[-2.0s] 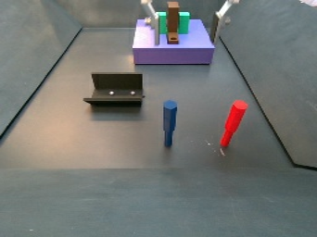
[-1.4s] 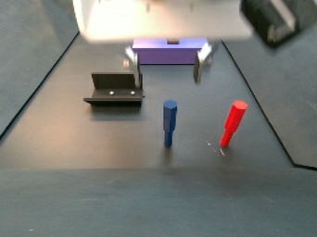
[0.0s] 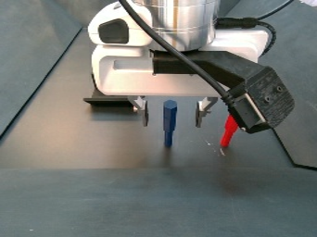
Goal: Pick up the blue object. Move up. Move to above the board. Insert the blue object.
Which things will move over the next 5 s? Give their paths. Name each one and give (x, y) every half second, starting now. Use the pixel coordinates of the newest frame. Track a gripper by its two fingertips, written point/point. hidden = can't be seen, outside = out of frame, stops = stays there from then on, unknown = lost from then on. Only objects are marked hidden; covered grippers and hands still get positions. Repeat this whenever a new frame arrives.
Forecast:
blue hexagonal peg: (169, 123) (171, 122) (175, 126) (173, 123) (174, 109) (177, 71) (186, 8) (181, 0) hidden hidden hidden
gripper: (146, 121)/(194, 123) (159, 121)/(180, 122) (161, 124)/(183, 126) (159, 122)/(181, 123) (159, 115)/(181, 117) (162, 64)/(191, 66) outside outside outside outside outside

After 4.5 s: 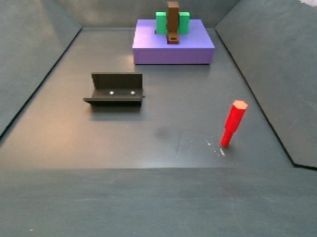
blue hexagonal peg: hidden hidden hidden hidden (167, 0) (167, 2) (168, 4) (169, 7) (169, 11) stops
gripper: outside outside outside outside outside outside outside (163, 1)/(174, 0) (163, 10)/(173, 9) stops

